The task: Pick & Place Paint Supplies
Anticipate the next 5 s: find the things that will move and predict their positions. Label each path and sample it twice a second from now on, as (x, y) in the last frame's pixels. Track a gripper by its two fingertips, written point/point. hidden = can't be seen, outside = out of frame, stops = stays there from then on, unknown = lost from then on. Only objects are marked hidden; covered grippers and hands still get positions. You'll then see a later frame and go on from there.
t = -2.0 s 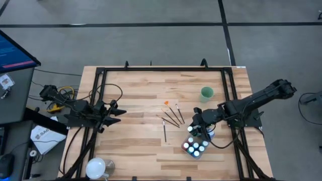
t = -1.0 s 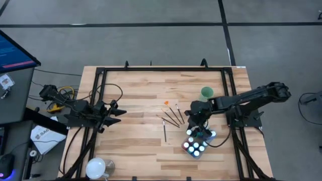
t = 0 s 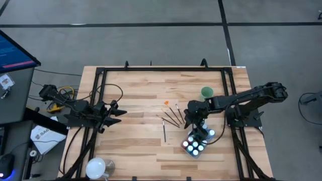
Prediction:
robot's right gripper: (188, 136)/(184, 129) (178, 120)/(174, 113) (207, 80)/(207, 79) (230, 80)/(230, 80) (213, 89)/(213, 89) (204, 96)/(204, 96) (206, 90)/(206, 90) (191, 83)/(191, 83) (177, 94)/(182, 90) (175, 106)/(181, 101) (174, 109)/(179, 105)

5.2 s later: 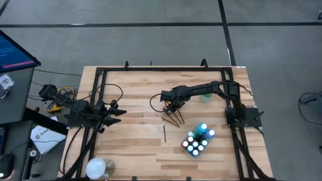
black paintbrush with pale tip: (180, 114) (179, 108) (174, 97) (166, 90) (166, 90) (166, 90) (166, 90) (166, 90) (166, 90) (166, 90) (175, 91)
robot's right gripper: (175, 108)/(178, 106) (176, 106)/(176, 106) (173, 91)/(173, 91) (189, 78)/(189, 78) (176, 92)/(179, 90) (171, 96)/(175, 91) (172, 97)/(175, 92) (172, 99)/(174, 96) (175, 99)/(175, 99) (178, 97)/(178, 97) (181, 93)/(181, 93)

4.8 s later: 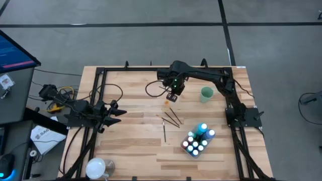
black paintbrush with pale tip: (168, 90) (186, 92) (205, 96) (212, 99) (211, 96) (210, 95) (211, 97) (209, 99) stops
robot's right gripper: (179, 95)/(179, 95) (190, 92)/(190, 92) (211, 104)/(211, 104) (216, 109)/(216, 109) (212, 105)/(212, 105) (211, 101)/(211, 101) (214, 104)/(214, 104) (212, 103)/(216, 104) (214, 101)/(219, 100) (214, 106)/(222, 103) (219, 109)/(225, 108)

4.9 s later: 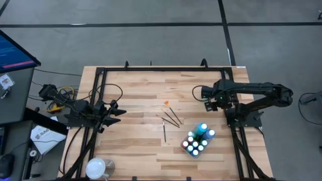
black paintbrush with pale tip: (209, 100) (209, 100) (209, 100) (209, 100) (209, 100) (209, 100) (209, 100) (209, 100) (211, 101) (217, 102) (221, 105)
robot's right gripper: (218, 110)/(224, 108) (215, 106)/(215, 106) (214, 95)/(214, 95) (221, 93)/(221, 93) (225, 96)/(225, 96) (223, 102)/(223, 102) (222, 103)/(222, 103) (224, 102)/(224, 102) (223, 101)/(223, 101) (217, 101)/(217, 101) (211, 97)/(211, 97)

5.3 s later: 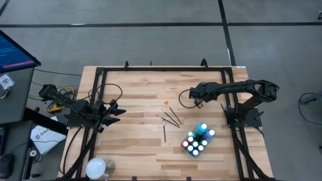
black paintbrush with pale tip: (223, 109) (223, 109) (223, 109) (223, 109) (223, 109) (223, 111) (223, 113) (223, 113) (222, 111) (218, 110) (217, 110)
green plastic cup: (202, 89) (202, 88) (202, 88) (202, 88) (202, 88) (202, 88) (202, 88) (202, 88) (203, 87) (199, 87) (196, 86)
robot's right gripper: (207, 95)/(207, 95) (206, 97)/(206, 97) (217, 104)/(217, 104) (223, 105)/(223, 105) (224, 105)/(224, 105) (221, 106)/(221, 106) (220, 105)/(220, 105) (225, 104)/(225, 104) (225, 106)/(225, 106) (219, 106)/(219, 106) (209, 103)/(209, 103)

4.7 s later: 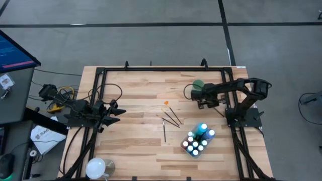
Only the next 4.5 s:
black paintbrush with pale tip: (217, 110) (217, 110) (217, 110) (217, 110) (217, 110) (217, 110) (216, 110) (216, 110) (208, 104) (201, 99)
robot's right gripper: (215, 105)/(215, 105) (211, 104)/(211, 104) (211, 105)/(211, 105) (218, 108)/(218, 108) (217, 112)/(217, 112) (210, 110)/(210, 110) (218, 110)/(218, 110) (219, 111)/(219, 111) (211, 111)/(211, 111) (202, 105)/(202, 105)

